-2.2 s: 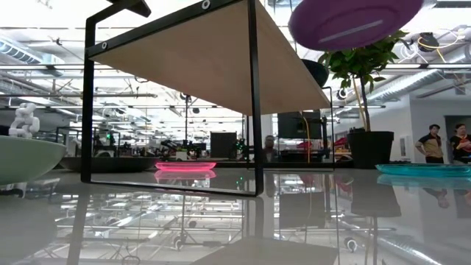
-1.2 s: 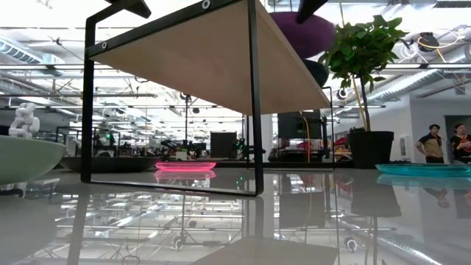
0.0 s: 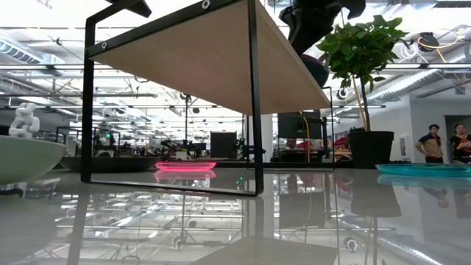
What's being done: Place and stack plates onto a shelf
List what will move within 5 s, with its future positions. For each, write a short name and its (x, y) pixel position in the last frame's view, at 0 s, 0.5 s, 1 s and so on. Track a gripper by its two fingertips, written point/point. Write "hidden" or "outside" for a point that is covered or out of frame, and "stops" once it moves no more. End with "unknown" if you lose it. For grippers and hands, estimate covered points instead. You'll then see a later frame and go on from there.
robot's left gripper: (148, 13)/(146, 12) (148, 13)/(146, 12) (148, 13)/(146, 12) (144, 17)/(142, 15) (157, 49)/(156, 50) (161, 81)/(161, 81) (174, 110)/(173, 111) (166, 126)/(166, 127) (179, 139)/(174, 145) (188, 154)/(179, 168) (189, 155)/(179, 169)
robot's right gripper: (289, 62)/(288, 62) (291, 61)/(287, 61) (296, 34)/(291, 36) outside outside (352, 1)/(345, 7) (364, 23)/(358, 29) (358, 32)/(353, 39) (346, 27)/(343, 34) (341, 32)/(339, 38) (341, 32)/(339, 38)

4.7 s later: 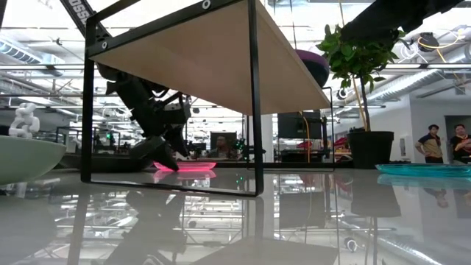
translucent pink plate: (185, 166) (185, 166) (185, 166) (186, 166) (189, 162) (191, 139) (188, 101) hidden hidden (208, 9) (202, 8)
robot's left gripper: (189, 155)/(179, 169) (190, 155)/(180, 168) (184, 161)/(178, 167) (182, 164)/(177, 170) (179, 166)/(179, 167) (186, 139)/(186, 139) (182, 97)/(181, 97) (180, 75)/(180, 75) (182, 45)/(182, 45) outside outside
robot's right gripper: (341, 32)/(339, 38) (341, 32)/(339, 38) (341, 32)/(339, 38) (341, 32)/(339, 38) (341, 32)/(339, 38) (341, 32)/(338, 38) (334, 13)/(331, 16) (335, 12)/(331, 15) (335, 11)/(331, 15) (338, 13)/(333, 18) (338, 13)/(334, 18)

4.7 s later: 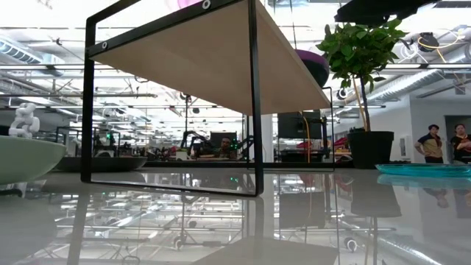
translucent pink plate: (208, 9) (197, 7) (189, 5) (194, 7) (198, 9) hidden hidden hidden hidden hidden hidden
robot's left gripper: outside outside outside (157, 2)/(156, 2) (160, 7)/(160, 7) outside (173, 1)/outside (170, 6)/(158, 4) (164, 15)/(152, 12) stops
robot's right gripper: (338, 13)/(333, 18) (338, 13)/(334, 18) (341, 10)/(335, 16) (341, 10)/(335, 16) (341, 10)/(335, 16) (341, 10)/(335, 16) outside/(344, 3) outside outside outside outside

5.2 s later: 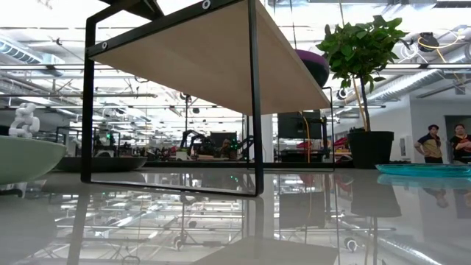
translucent pink plate: hidden hidden hidden hidden hidden (455, 64) (394, 14) (342, 1) (271, 1) (236, 6) (216, 11)
robot's left gripper: (160, 17)/(148, 13) (159, 19)/(147, 14) (159, 19)/(147, 15) (159, 19)/(147, 15) (159, 19)/(147, 15) (157, 22)/(144, 19) (146, 37)/(133, 35) (143, 35)/(130, 33) (135, 40)/(122, 39) (134, 34)/(124, 32) (132, 37)/(122, 35)
robot's right gripper: outside outside outside outside outside outside (386, 36)/(386, 36) (325, 15)/(325, 15) (279, 2)/(279, 2) (261, 26)/(261, 26) (258, 32)/(259, 35)

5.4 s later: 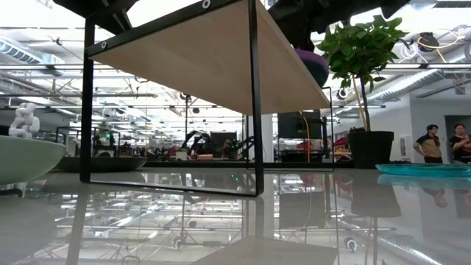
pale green plate: (7, 159) (7, 159) (7, 159) (7, 159) (7, 159) (4, 156) (0, 152) hidden hidden hidden hidden
robot's left gripper: (132, 37)/(122, 35) (115, 55)/(105, 53) (21, 94)/(1, 88) outside outside outside outside outside outside outside outside
robot's right gripper: (256, 26)/(257, 35) outside/(274, 4) outside outside outside outside outside outside outside outside outside

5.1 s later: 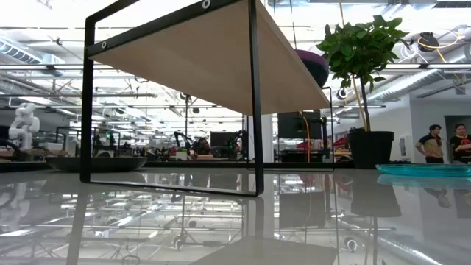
pale green plate: hidden hidden (269, 15) (280, 35) (284, 45) (289, 56) (292, 56) stops
robot's left gripper: outside (232, 3)/(232, 2) (245, 33)/(246, 32) (246, 50)/(246, 50) (243, 57)/(244, 56) (240, 60)/(241, 59) (237, 63)/(241, 59) (203, 65)/(207, 63) (178, 57)/(180, 54) (161, 46)/(161, 40) (158, 44)/(158, 37)
robot's right gripper: outside outside outside outside outside outside outside outside (367, 39)/(362, 46) (379, 116)/(379, 116) (400, 149)/(404, 147)

